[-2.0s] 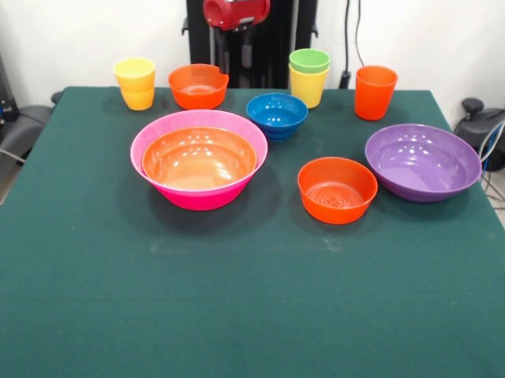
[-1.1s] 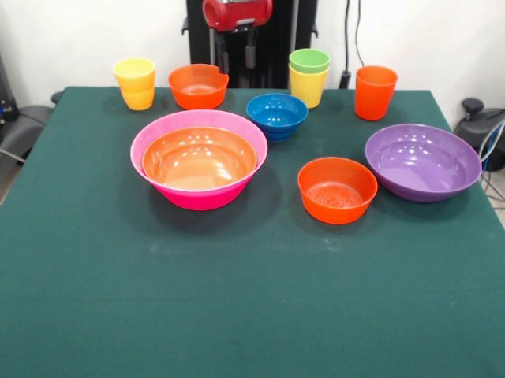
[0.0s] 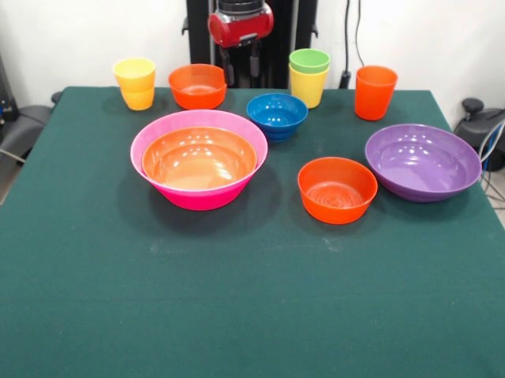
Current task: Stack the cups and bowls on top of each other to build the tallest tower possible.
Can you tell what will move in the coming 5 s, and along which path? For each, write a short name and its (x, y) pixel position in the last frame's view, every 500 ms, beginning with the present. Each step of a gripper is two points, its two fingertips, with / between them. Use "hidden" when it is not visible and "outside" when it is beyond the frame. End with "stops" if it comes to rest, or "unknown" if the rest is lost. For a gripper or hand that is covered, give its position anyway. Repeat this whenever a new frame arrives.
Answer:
gripper: (252, 76)/(233, 82) (253, 78)/(234, 84) (255, 83)/(236, 89) (254, 91)/(235, 97) (254, 84)/(235, 90) (269, 79)/(249, 87) (278, 80)/(259, 88) (283, 80)/(263, 89) (281, 84)/(261, 92) (272, 85)/(251, 92) (252, 85)/(230, 89)

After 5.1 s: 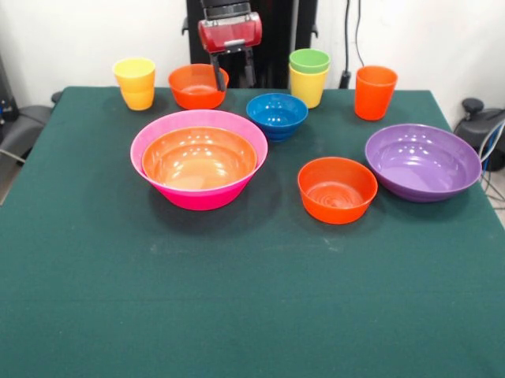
gripper: (250, 85)/(228, 89) (248, 88)/(227, 92) (250, 88)/(230, 92) (260, 89)/(239, 95) (270, 89)/(250, 96) (262, 93)/(241, 99) (252, 99)/(230, 103) (250, 99)/(230, 103) (250, 99)/(230, 103) (251, 99)/(230, 103) (258, 95)/(237, 100)

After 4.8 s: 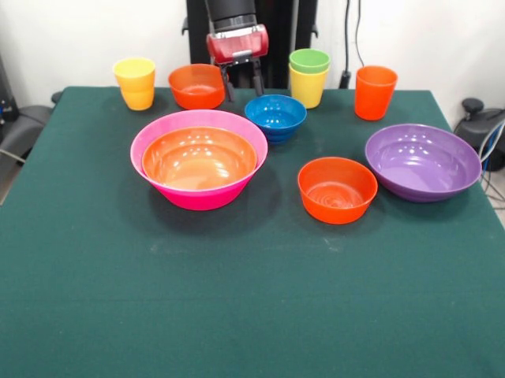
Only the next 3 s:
small blue bowl: (275, 117) (275, 117) (275, 117) (273, 115) (271, 111) (271, 104) (270, 105)
gripper: (257, 96)/(236, 100) (259, 95)/(237, 99) (258, 97)/(237, 101) (255, 104)/(234, 108) (255, 107)/(234, 110) (244, 111)/(244, 111) (243, 114)/(243, 114)

